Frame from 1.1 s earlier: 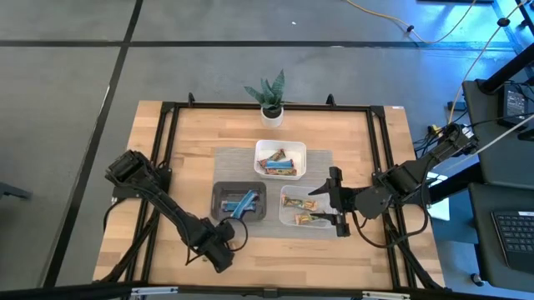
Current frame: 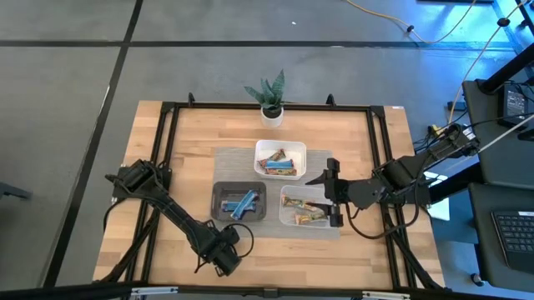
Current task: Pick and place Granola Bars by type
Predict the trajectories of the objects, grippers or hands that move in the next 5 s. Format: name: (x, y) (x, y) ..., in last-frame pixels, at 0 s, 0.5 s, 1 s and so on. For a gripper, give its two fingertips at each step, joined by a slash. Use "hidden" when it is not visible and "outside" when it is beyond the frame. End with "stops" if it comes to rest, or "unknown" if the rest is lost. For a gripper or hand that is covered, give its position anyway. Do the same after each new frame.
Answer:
blue granola bar: hidden hidden (258, 209) (281, 198) (289, 189) (289, 190) (289, 190) (294, 191) (304, 195) (305, 201) (306, 207)
robot's left gripper: (217, 247)/(220, 254) (218, 248)/(221, 253) (248, 225)/(250, 231) (286, 198)/(286, 206) (293, 187)/(292, 195) (293, 187)/(293, 195) (293, 186)/(293, 194) (285, 182)/(285, 199) (250, 178)/(251, 194) stops
robot's right gripper: (306, 203)/(306, 184) (306, 203)/(306, 184) (303, 204)/(303, 185) (296, 202)/(296, 182) (286, 205)/(286, 184) (284, 205)/(283, 189) (283, 201)/(282, 191) (287, 198)/(286, 188) (309, 201)/(311, 194) (311, 208)/(312, 201) (313, 214)/(314, 207)

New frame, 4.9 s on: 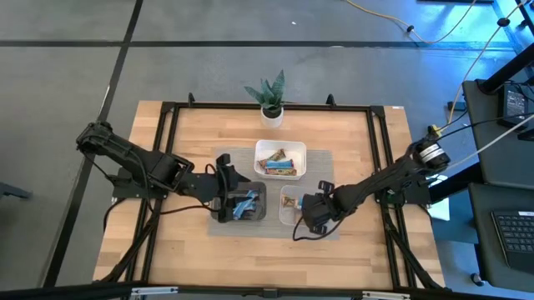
robot's left gripper: (251, 181)/(252, 197) (248, 180)/(249, 196) (221, 156)/(221, 171) (210, 153)/(211, 163) (208, 151)/(210, 160) stops
robot's right gripper: (312, 211)/(314, 205) (313, 220)/(315, 208) (314, 204)/(316, 190) (336, 179)/(338, 167) (348, 177)/(346, 166) (345, 179)/(343, 167) (339, 183)/(337, 171) (338, 180)/(338, 167) (343, 200)/(338, 186) stops

